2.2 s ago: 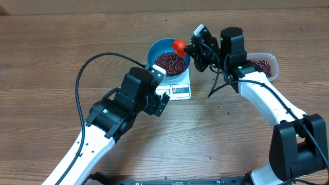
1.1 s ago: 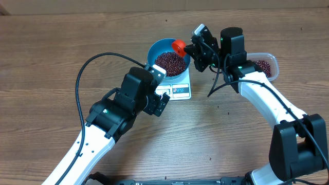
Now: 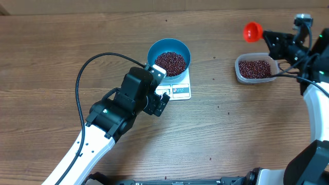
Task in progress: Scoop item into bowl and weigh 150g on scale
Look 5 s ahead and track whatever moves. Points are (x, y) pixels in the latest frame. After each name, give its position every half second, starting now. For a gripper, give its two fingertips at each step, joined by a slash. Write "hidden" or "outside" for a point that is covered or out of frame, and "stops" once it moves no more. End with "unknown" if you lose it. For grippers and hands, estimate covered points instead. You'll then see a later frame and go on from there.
red scoop with blue handle tip: (259, 33) (271, 47) (269, 55) (266, 67) (259, 73) (258, 76) stops
robot's left gripper: (139, 81)/(164, 95) (139, 81)/(164, 95) (139, 81)/(164, 95) (139, 81)/(164, 95) (139, 81)/(164, 95) (139, 81)/(164, 95) (139, 81)/(164, 95) (139, 81)/(164, 95) (139, 81)/(164, 95) (139, 81)/(164, 95) (139, 94)/(165, 101)
robot's right gripper: (265, 34)/(265, 34) (274, 46)/(274, 46) (270, 57)/(270, 57) (270, 62)/(270, 62) (256, 66)/(265, 75) (251, 72)/(272, 82) (266, 68)/(293, 74) stops

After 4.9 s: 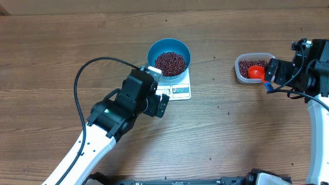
robot's left gripper: (138, 89)/(164, 98) (144, 114)/(168, 118) (144, 108)/(168, 111) (147, 104)/(171, 108) (147, 104)/(170, 108) (146, 104)/(169, 108) (146, 104)/(169, 108) (146, 104)/(169, 108) (144, 95)/(169, 101) (120, 93)/(145, 94) (94, 100)/(121, 99)

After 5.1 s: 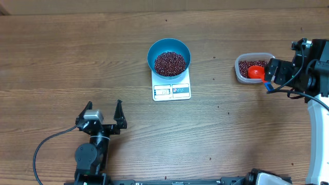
robot's left gripper: (92, 103)/(119, 102) (92, 109)/(119, 109) stops
robot's right gripper: (267, 69)/(295, 75) (267, 69)/(295, 75) (267, 69)/(295, 75) (267, 69)/(295, 75) (267, 69)/(295, 75) (268, 44)/(299, 46) (255, 58)/(285, 56) (250, 81)/(280, 78) (242, 96)/(271, 93) (237, 104)/(265, 100) (239, 104)/(265, 102)

